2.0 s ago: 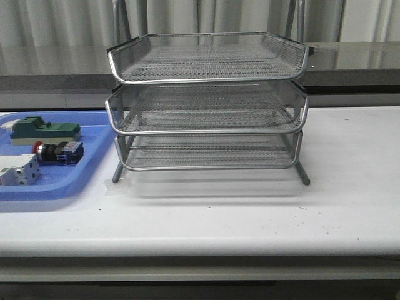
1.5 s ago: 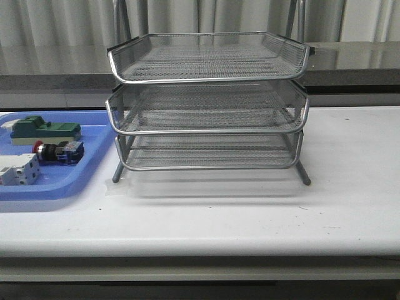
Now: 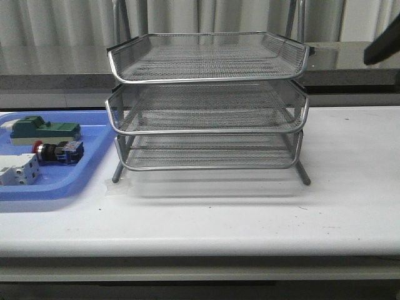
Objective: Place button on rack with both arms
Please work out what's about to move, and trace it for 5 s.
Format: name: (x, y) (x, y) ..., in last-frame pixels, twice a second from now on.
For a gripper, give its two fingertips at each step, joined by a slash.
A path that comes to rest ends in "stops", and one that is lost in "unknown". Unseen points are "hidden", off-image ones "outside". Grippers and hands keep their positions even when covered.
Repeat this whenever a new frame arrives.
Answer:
silver wire mesh tray: (207, 108) (207, 108) (207, 108) (207, 108) (207, 110) (209, 123) (210, 130) stops
robot's right gripper: (380, 55)/outside (310, 95)/(333, 120) (290, 109)/(308, 132) (279, 124)/(290, 139) (278, 129)/(283, 136) (294, 163)/(300, 172) (307, 175)/(317, 188) (317, 151)/(346, 180) outside outside outside

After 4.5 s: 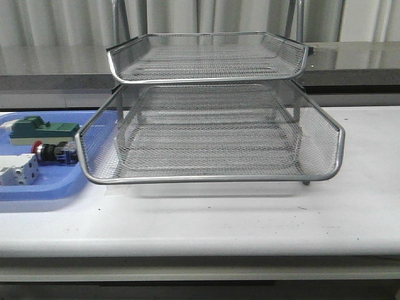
robot's left gripper: outside outside outside outside outside outside outside outside outside outside (33, 95)/(46, 112)

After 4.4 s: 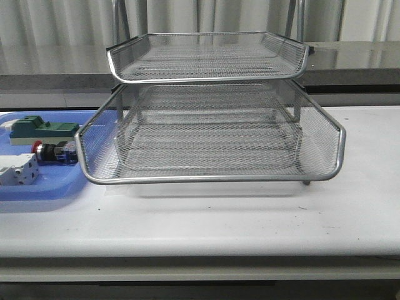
red-capped push button: (58, 152) (58, 152) (58, 152) (58, 152) (57, 154) (49, 106) (42, 59) (68, 29) (116, 28) (182, 101) (199, 131)
robot's left gripper: outside (19, 84)/(35, 100) (51, 127)/(59, 147) (59, 140)/(64, 161) (61, 152)/(65, 170) (62, 133)/(65, 141) (47, 65)/(54, 71) outside/(46, 3) (133, 22)/(136, 28) (205, 112)/(210, 123) (210, 128)/(218, 142)

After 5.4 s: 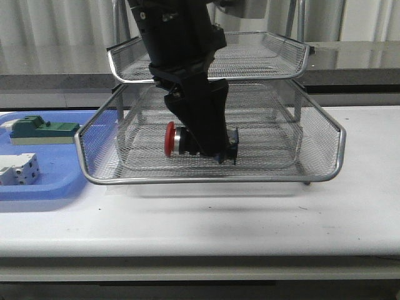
robot's left gripper: (209, 124)/(221, 147) (184, 49)/(200, 62) outside outside outside outside outside stops
robot's right gripper: outside outside outside outside outside outside outside outside outside (338, 91)/(338, 91) (249, 202)/(249, 202)

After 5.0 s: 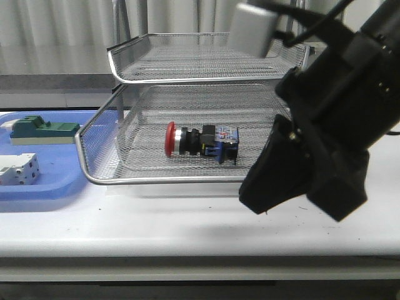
red-capped push button: (202, 142) (202, 138) (200, 119) (201, 112) stops
silver wire mesh tray: (210, 133) (209, 129) (208, 115) (208, 110) stops
robot's right gripper: (249, 202)/(249, 202) (245, 199)/(245, 199) (225, 161)/(225, 161) (219, 159)/(219, 159) (267, 85)/(267, 85) outside outside outside outside outside outside

